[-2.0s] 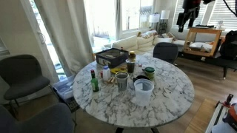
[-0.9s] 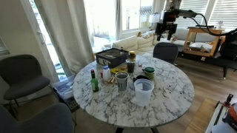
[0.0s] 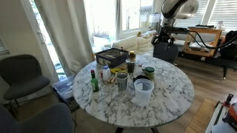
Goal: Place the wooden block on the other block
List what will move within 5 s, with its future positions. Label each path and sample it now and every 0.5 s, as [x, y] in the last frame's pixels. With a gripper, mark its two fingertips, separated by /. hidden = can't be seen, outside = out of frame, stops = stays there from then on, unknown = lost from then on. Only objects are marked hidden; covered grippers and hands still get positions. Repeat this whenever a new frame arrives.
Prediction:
gripper: [166, 51]/[155, 50] [175, 56]/[163, 55] [174, 50]/[164, 50] [169, 50]/[161, 51] [165, 50]/[157, 51] [144, 60]/[140, 63] [143, 60]/[140, 64] [149, 66]/[145, 70] [149, 65]/[146, 68] [145, 62]/[143, 66] [140, 70]/[137, 74]

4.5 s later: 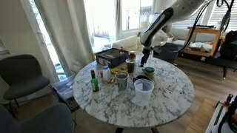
small green jar: [149, 75] [150, 74] [150, 74] [158, 73] stops
green jar lid: [150, 70] [150, 70] [151, 70] [159, 69] [166, 72] [168, 75] stops
black round lid: [142, 79] [142, 78] [143, 78] [138, 76] stops
gripper: [145, 63]/[142, 67] [140, 70]/[137, 74] [144, 70]/[142, 75] [155, 67]/[154, 72] [160, 66]/[159, 70] [152, 66]/[151, 70] [138, 71]/[137, 76] [139, 71]/[138, 76] [144, 65]/[142, 70] [147, 62]/[145, 67] [155, 61]/[154, 66]

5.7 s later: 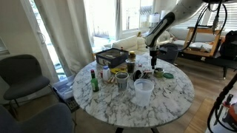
small green jar: [159, 73] [160, 73] [161, 73] [165, 73] stops
green jar lid: [168, 76] [169, 76] [170, 76] [174, 76] stops
gripper: [155, 65]/[154, 69] [155, 68]/[154, 72] [159, 68]/[158, 72] [165, 68]/[166, 73] [159, 65]/[160, 69] [155, 64]/[157, 68] [153, 63]/[155, 67] [153, 67]/[154, 72] [150, 71]/[151, 75] stops

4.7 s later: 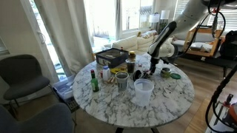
wooden block: [149, 73] [149, 73] [149, 74] [149, 74] [149, 74] [149, 71] [145, 65] [139, 64] [133, 63] [124, 63] [117, 66]
gripper: [151, 70]/[151, 75] [151, 72]/[152, 76] [151, 73]/[153, 76] [149, 73]/[152, 77] [148, 74]/[150, 75] [150, 71]/[151, 72] [145, 64]/[147, 65] [144, 64]/[147, 66] [129, 63]/[131, 64] [124, 62]/[126, 64] [115, 66]/[118, 68]

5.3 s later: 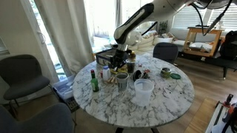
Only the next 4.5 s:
wooden block: [115, 69] [115, 73] [113, 78] stops
gripper: [114, 70]/[117, 71] [114, 72]/[117, 73] [114, 75]/[117, 77] [114, 77]/[117, 78] [112, 77]/[115, 78] [111, 76]/[115, 78] [107, 72]/[117, 75] [104, 63]/[114, 68] [102, 54]/[114, 60] [100, 47]/[115, 54]

